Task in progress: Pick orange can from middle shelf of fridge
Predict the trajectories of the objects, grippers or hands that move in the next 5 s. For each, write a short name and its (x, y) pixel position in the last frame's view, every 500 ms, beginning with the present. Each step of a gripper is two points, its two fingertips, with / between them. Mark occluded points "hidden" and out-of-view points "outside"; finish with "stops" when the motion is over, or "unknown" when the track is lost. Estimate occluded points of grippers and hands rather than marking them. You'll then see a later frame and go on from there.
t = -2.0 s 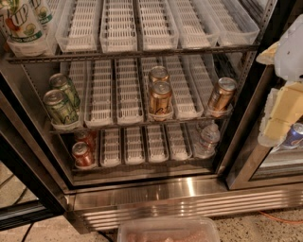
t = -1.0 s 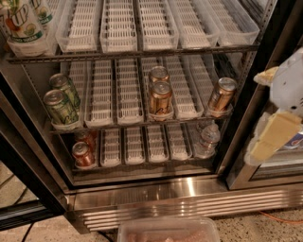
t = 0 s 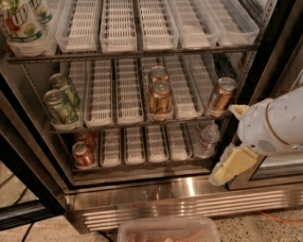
robot gripper: (212, 182)/(229, 108) (191, 181)/(219, 114) (171, 181)/(209, 121) (160, 158)/(208, 107) (155, 143)/(208, 99) (152, 133)/(209, 95) (154, 124)/(196, 95) (149, 125)/(193, 96) (145, 121)/(188, 93) (144, 116)/(183, 91) (143, 112)/(176, 90)

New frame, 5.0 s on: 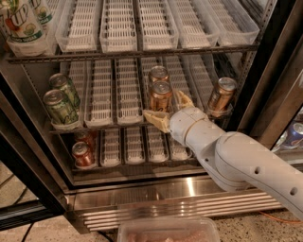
orange can: (160, 100) (160, 100) (160, 100) (161, 99) (161, 98) (161, 99) (160, 100) (160, 96) (166, 99) (175, 104) (178, 106)
orange can: (159, 84) (159, 84) (159, 84) (159, 83) (159, 83) (159, 83) (159, 84) (158, 84) (159, 89) (159, 96) (160, 99)
robot gripper: (143, 112)/(176, 90) (144, 110)/(178, 89) (148, 106)/(183, 87) (148, 104)/(178, 89) (149, 103)/(175, 90) (148, 104)/(173, 91) (147, 105)/(171, 91) (147, 101)/(172, 87) (154, 103)/(178, 89) (163, 109)/(187, 94) (166, 112)/(190, 95)

